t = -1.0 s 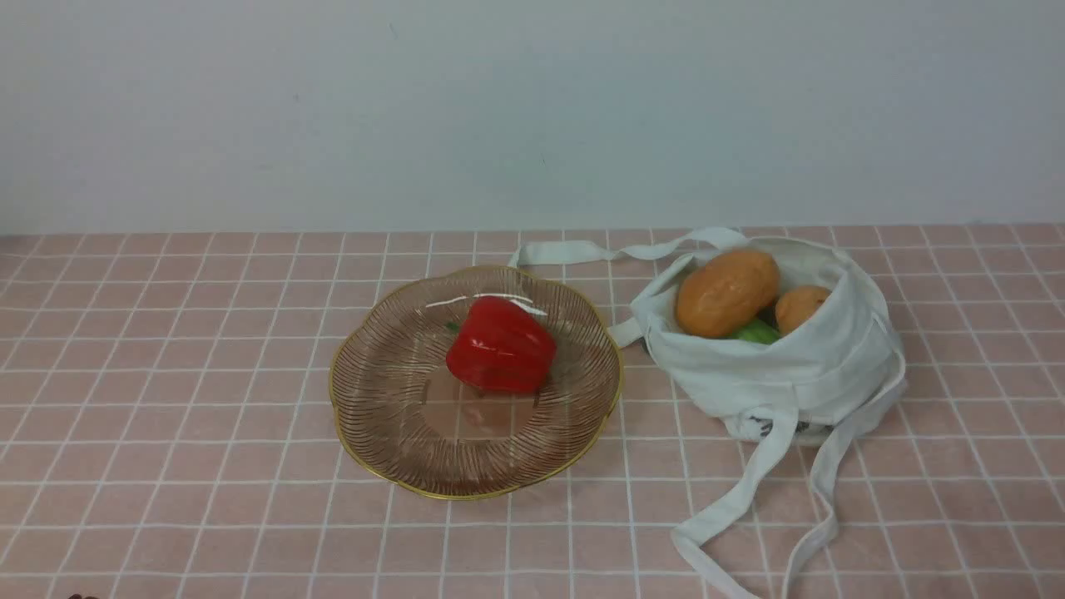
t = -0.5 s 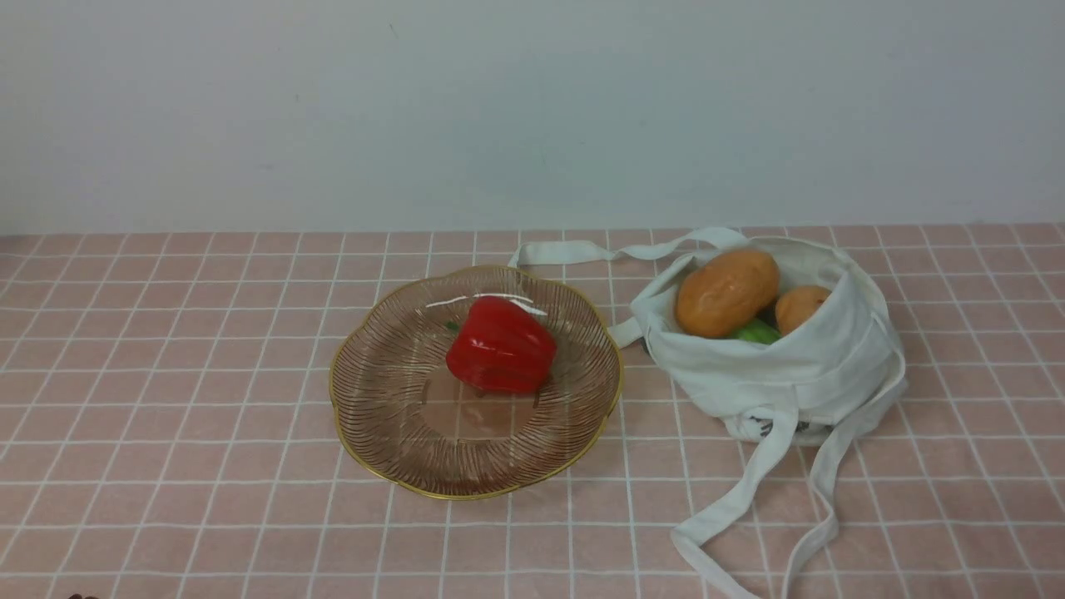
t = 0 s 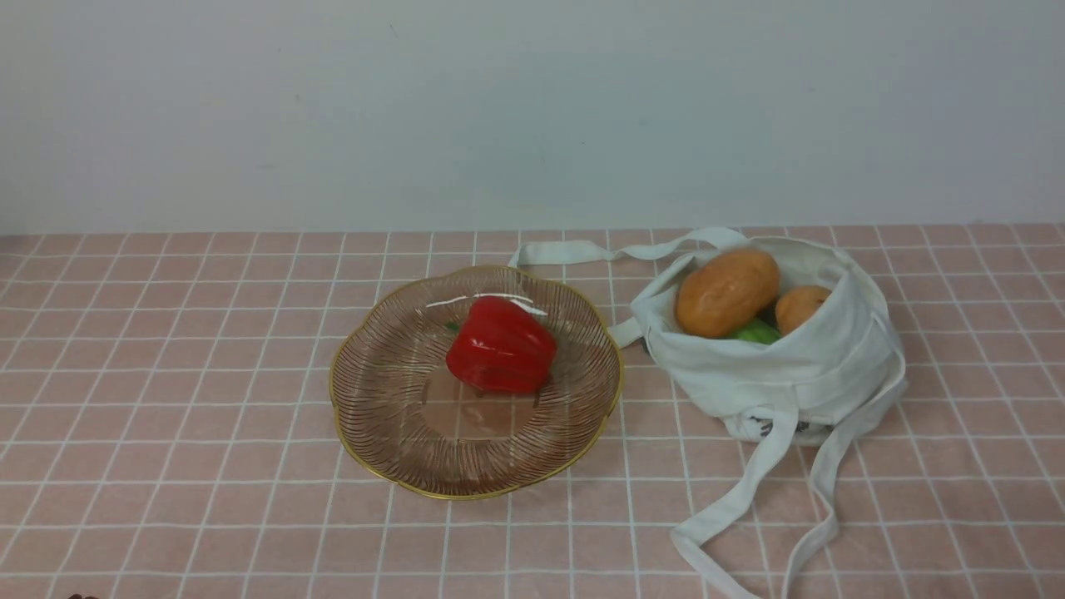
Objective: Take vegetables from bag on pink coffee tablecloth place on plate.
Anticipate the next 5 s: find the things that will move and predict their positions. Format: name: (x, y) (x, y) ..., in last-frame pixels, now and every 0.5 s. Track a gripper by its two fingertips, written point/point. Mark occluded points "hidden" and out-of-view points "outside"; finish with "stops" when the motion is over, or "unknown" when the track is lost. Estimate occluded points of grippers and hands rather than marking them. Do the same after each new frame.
large brown potato: (727, 293) (727, 293) (727, 293) (727, 293) (727, 293) (726, 295) (695, 288) (623, 264) (574, 315) (548, 398) (548, 406)
robot's right gripper: outside outside outside outside (840, 224)/(863, 222) (710, 260)/(791, 272) (708, 290)/(770, 299) (730, 166)/(802, 179) (480, 375)/(539, 348) (536, 302)/(616, 257) (558, 8)/outside

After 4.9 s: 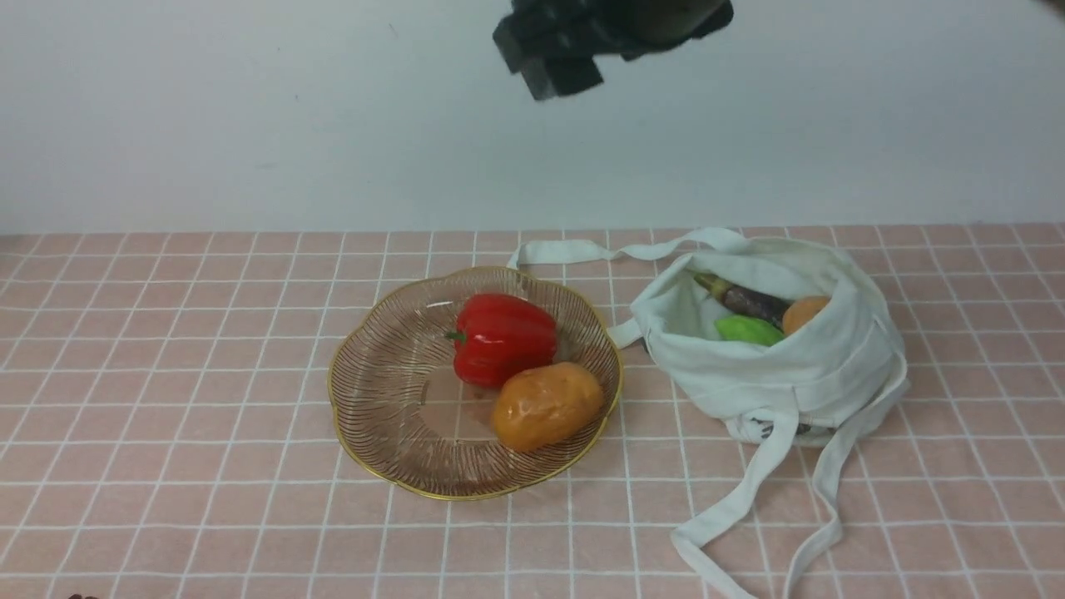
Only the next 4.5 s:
robot's right gripper: (538, 50)/(609, 20) outside outside (987, 483)/(987, 483) (967, 505)/(967, 505) outside outside stops

